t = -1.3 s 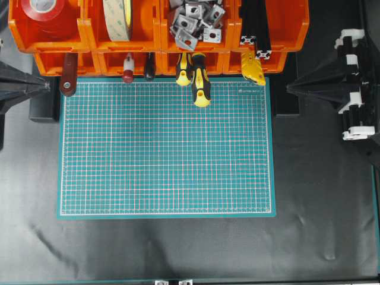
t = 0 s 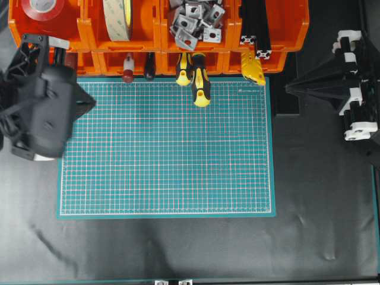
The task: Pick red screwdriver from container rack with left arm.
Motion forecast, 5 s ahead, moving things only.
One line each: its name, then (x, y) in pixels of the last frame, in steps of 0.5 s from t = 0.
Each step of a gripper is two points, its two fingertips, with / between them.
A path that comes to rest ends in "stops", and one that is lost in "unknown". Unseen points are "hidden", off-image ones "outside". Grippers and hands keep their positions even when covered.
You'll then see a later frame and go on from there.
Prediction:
red screwdriver: (128, 61) (128, 61) (128, 61) (128, 61) (128, 61) (129, 61) (129, 61) (129, 61) (138, 109) (146, 157) (162, 170)
robot's left gripper: (95, 97)/(95, 102) (119, 101)/(119, 105) (130, 96)/(130, 100) (130, 80)/(130, 98) (139, 68)/(139, 107) (128, 52)/(130, 92) (128, 54)/(130, 89) (129, 71)/(130, 87) (123, 101)/(124, 115) (118, 188)/(118, 202) (153, 186)/(149, 197)
robot's right gripper: (299, 78)/(298, 71) (301, 78)/(300, 71) (303, 90)/(302, 83) (311, 95)/(310, 88) (310, 96)/(308, 89) (310, 96)/(308, 89) (310, 96)/(308, 89) (310, 96)/(309, 89) (310, 95)/(309, 88) (311, 86)/(310, 80) (313, 90)/(312, 85)

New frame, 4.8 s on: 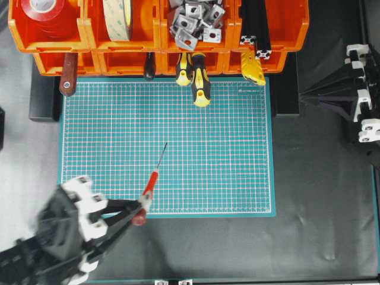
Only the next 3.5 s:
red screwdriver: (151, 186) (178, 145) (180, 143) (209, 152) (240, 137) stops
robot's left gripper: (138, 204)/(135, 216) (171, 156)/(166, 167) (176, 152)/(171, 161) (160, 154)/(158, 160) (132, 146)/(129, 185) (68, 126)/(63, 169) (11, 80)/(6, 124) outside
robot's right gripper: (310, 89)/(309, 84) (327, 86)/(326, 81) (327, 86)/(326, 81) (328, 85)/(327, 79) (327, 85)/(326, 80) (327, 85)/(326, 80) (334, 76)/(332, 70) (335, 75)/(333, 69)

